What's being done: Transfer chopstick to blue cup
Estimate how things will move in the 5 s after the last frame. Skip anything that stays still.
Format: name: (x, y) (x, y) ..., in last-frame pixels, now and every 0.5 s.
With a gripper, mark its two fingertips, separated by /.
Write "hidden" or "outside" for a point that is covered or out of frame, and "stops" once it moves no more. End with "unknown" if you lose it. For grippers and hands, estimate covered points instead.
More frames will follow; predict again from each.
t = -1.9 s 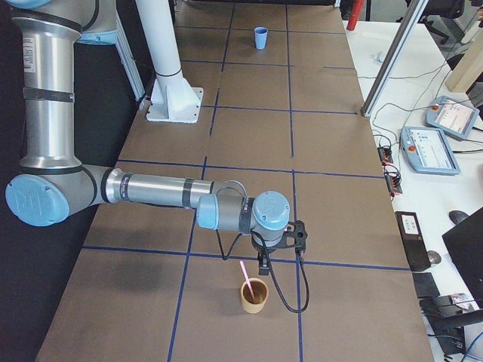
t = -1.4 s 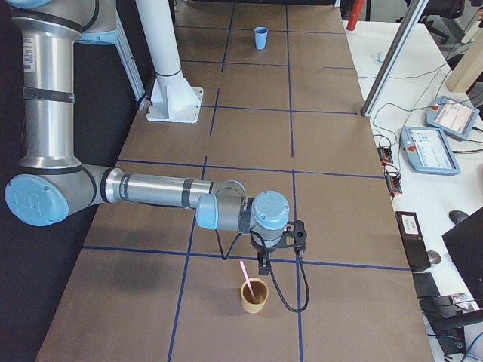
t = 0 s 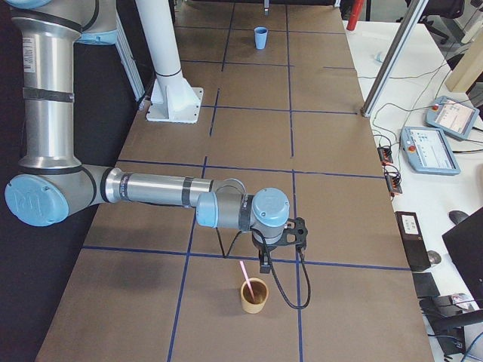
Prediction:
blue cup: (260, 38) (260, 38) (260, 38) (261, 37) (261, 36) (261, 41) (259, 63) (258, 80) (258, 89) (259, 98) (259, 99)
left gripper: (265, 272)/(265, 265) (265, 272)/(265, 265) (265, 272)/(265, 265) (265, 272)/(266, 264) (268, 270)/(268, 262) (270, 267)/(270, 259) (273, 261)/(273, 254) (275, 257)/(275, 250) stops
right gripper: (266, 15)/(266, 13) (264, 22)/(264, 19) (261, 28)/(261, 25) (259, 33)/(259, 30) (261, 30)/(261, 27) (262, 36)/(262, 33) (259, 58)/(259, 55) (258, 76)/(258, 72) (258, 85)/(258, 81) (259, 93)/(259, 90) (267, 72)/(267, 68)

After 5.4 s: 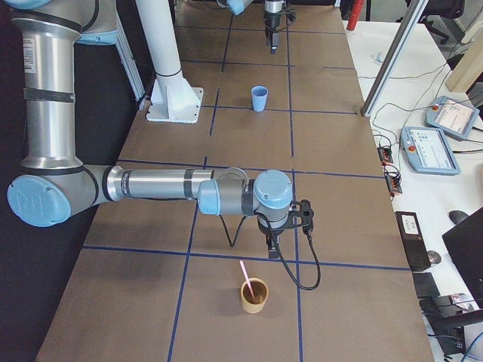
left gripper: (273, 258)/(273, 251) (267, 269)/(267, 262) (260, 279)/(261, 271) (252, 286)/(255, 278) (245, 293)/(249, 284) (241, 296)/(246, 286) (241, 294)/(246, 286) (241, 293)/(245, 285) (238, 293)/(242, 285) (235, 291)/(239, 283) (233, 284)/(238, 276)
right gripper: (273, 54)/(273, 50) (272, 41)/(272, 37) (272, 31)/(272, 28) (273, 25)/(273, 22) (274, 20)/(274, 17) (274, 17)/(274, 14) stops

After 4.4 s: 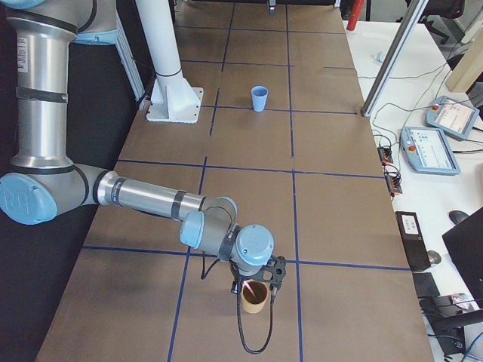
pink chopstick: (246, 284) (247, 278) (251, 268) (261, 248) (270, 228) (275, 197) (273, 141) (270, 84) (262, 77) (254, 80) (252, 84)
left gripper: (235, 292)/(239, 284) (234, 285)/(238, 277) (235, 272)/(239, 264) (241, 247)/(246, 242) (247, 222)/(252, 219) (252, 187)/(257, 185) (256, 130)/(260, 128) (260, 72)/(263, 70) (254, 64)/(256, 63) (245, 68)/(248, 67) (245, 72)/(247, 70)

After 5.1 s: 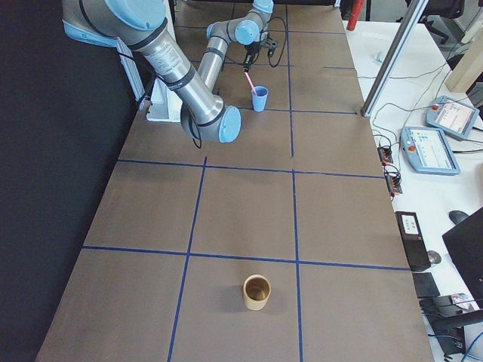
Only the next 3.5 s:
left gripper: (245, 72)/(248, 70) (263, 99)/(264, 96) (280, 126)/(280, 122) (283, 170)/(283, 165) (285, 215)/(285, 209) (285, 246)/(285, 239) (281, 247)/(281, 241) (276, 249)/(276, 243)

